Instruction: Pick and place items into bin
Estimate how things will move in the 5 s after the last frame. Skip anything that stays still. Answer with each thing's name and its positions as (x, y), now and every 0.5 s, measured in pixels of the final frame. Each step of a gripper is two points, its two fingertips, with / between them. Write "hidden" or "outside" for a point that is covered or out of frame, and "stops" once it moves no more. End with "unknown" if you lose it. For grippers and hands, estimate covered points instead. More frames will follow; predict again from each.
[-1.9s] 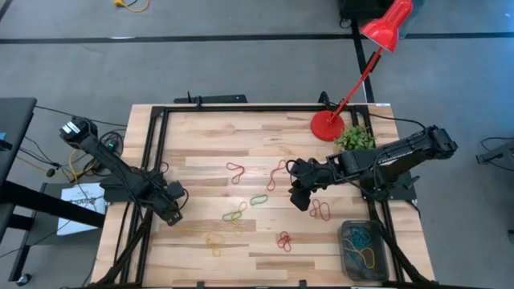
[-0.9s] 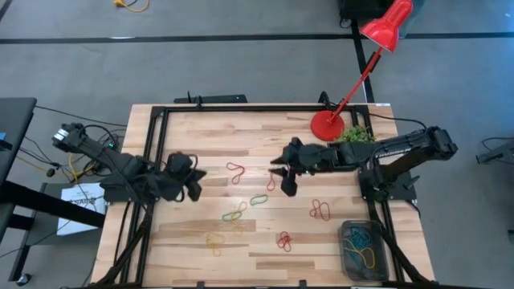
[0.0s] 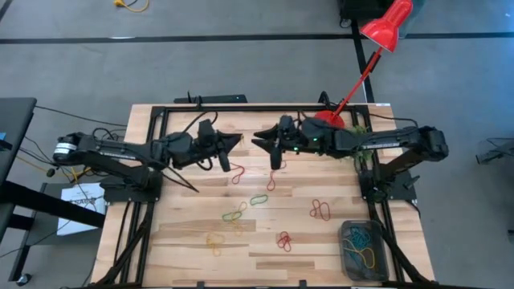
yellow rubber band: (243, 144) (247, 149) (245, 154) (243, 155) (242, 156) (240, 157) (245, 158) (247, 157) (247, 156) (246, 158) (259, 167)
robot's left gripper: (243, 135)/(243, 135) (253, 137)/(253, 137) (248, 135)/(248, 135) (248, 140)/(248, 140) (249, 149)/(249, 149) (245, 152)/(245, 152) (245, 147)/(245, 147) (246, 141)/(246, 141) (246, 139)/(246, 139) (245, 140)/(245, 140) (244, 141)/(246, 145)
robot's right gripper: (252, 140)/(254, 135) (240, 151)/(241, 146) (244, 147)/(245, 142) (243, 147)/(243, 142) (242, 146)/(243, 141) (243, 140)/(243, 134) (242, 147)/(243, 141) (243, 150)/(243, 145) (243, 149)/(243, 147) (243, 149)/(243, 149) (243, 151)/(243, 151)

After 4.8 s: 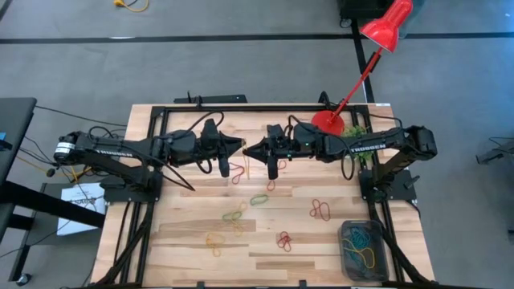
yellow rubber band: (246, 159) (279, 179) (312, 199) hidden hidden hidden (353, 249) stops
robot's left gripper: (244, 140)/(245, 142) (241, 139)/(243, 144) (236, 130)/(240, 135) (230, 114)/(235, 118) (226, 105)/(230, 108) (226, 106)/(231, 109) (228, 107)/(232, 110) (232, 116)/(236, 119) (229, 126)/(233, 128) stops
robot's right gripper: (243, 151)/(243, 151) (249, 160)/(249, 160) (306, 202)/(306, 202) (352, 227)/(352, 227) (360, 239)/(361, 239) (360, 254)/(361, 253) (358, 251)/(362, 249) (326, 192)/(330, 189) (321, 191)/(324, 188) (325, 200)/(330, 196) (321, 200)/(328, 195)

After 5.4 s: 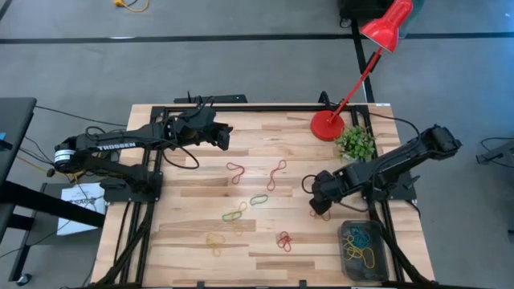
red rubber band: (320, 210) (320, 210) hidden hidden hidden hidden hidden hidden (354, 261) stops
robot's left gripper: (228, 125)/(232, 128) (228, 125)/(232, 128) (228, 125)/(232, 128) (228, 125)/(232, 128) (228, 124)/(232, 127) (228, 124)/(232, 127) (228, 124)/(232, 127) (228, 124)/(232, 127) (232, 134)/(235, 137) (236, 167)/(239, 170) (236, 168)/(239, 171)
robot's right gripper: (321, 204)/(328, 199) (317, 208)/(324, 203) (314, 209)/(316, 208) (316, 224)/(316, 224) (359, 247)/(359, 246) (379, 253)/(379, 253) (366, 258)/(367, 257) (359, 259)/(364, 256) (332, 220)/(336, 217) (302, 178)/(306, 176) (294, 170)/(298, 168)

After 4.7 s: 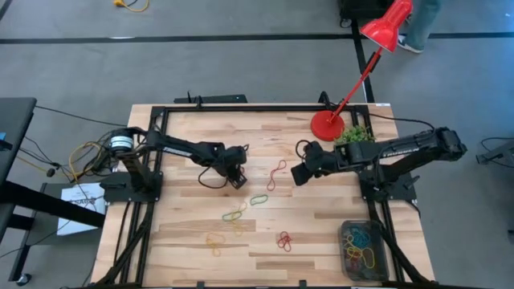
red rubber band: (236, 172) hidden hidden hidden hidden hidden hidden hidden (273, 150) stops
robot's left gripper: (234, 173)/(238, 176) (238, 170)/(241, 173) (241, 167)/(244, 171) (241, 167)/(245, 171) (240, 170)/(243, 173) (240, 171)/(243, 175) (257, 168)/(257, 168) (277, 148)/(277, 148) stops
robot's right gripper: (296, 172)/(300, 170) (294, 171)/(298, 168) (294, 171)/(298, 168) (294, 171)/(298, 168) (294, 171)/(298, 168) (294, 171)/(298, 168) (284, 169)/(288, 165) (273, 152)/(276, 150) (272, 148)/(275, 146) (266, 148)/(269, 146) (264, 150)/(264, 150)

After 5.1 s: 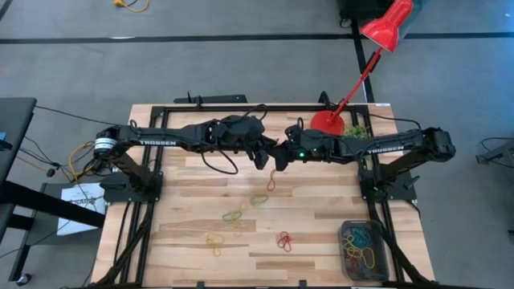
red rubber band: (275, 149) (276, 163) (317, 210) hidden hidden hidden hidden (357, 266) stops
robot's left gripper: (276, 143)/(276, 143) (269, 144)/(272, 149) (264, 141)/(268, 146) (263, 136)/(267, 142) (262, 133)/(266, 138) (261, 129)/(265, 134) (261, 129)/(265, 134) (260, 135)/(264, 140) (236, 125)/(242, 130) stops
robot's right gripper: (264, 150)/(264, 150) (273, 163)/(273, 163) (310, 215)/(310, 215) (361, 242)/(361, 242) (377, 260)/(377, 260) (370, 264)/(374, 261) (347, 246)/(352, 240) (309, 186)/(313, 181) (283, 158)/(287, 155) (282, 165)/(286, 162) (280, 167)/(285, 164)

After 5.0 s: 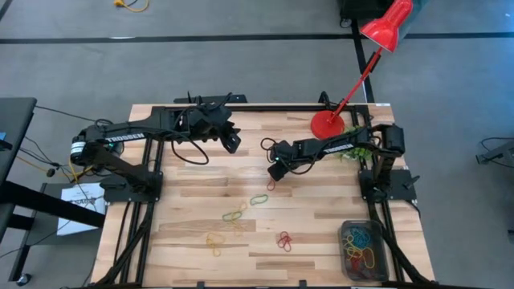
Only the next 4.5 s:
red rubber band: (276, 175) (275, 175) (272, 152) (274, 155) hidden hidden hidden hidden (361, 275) (361, 275)
robot's left gripper: (235, 125)/(240, 130) (235, 125)/(240, 130) (237, 128)/(242, 133) (256, 137)/(259, 143) (252, 128)/(256, 134) (251, 127)/(255, 133) (251, 127)/(255, 133) (252, 128)/(256, 134) (252, 134)/(255, 139) (236, 131)/(240, 136)
robot's right gripper: (280, 167)/(285, 164) (280, 167)/(280, 167) (271, 147)/(271, 147) (268, 143)/(268, 143) (327, 215)/(327, 215) (375, 254)/(375, 254) (375, 275)/(376, 274) (365, 273)/(370, 269) (320, 243)/(323, 237) (291, 238)/(291, 232)

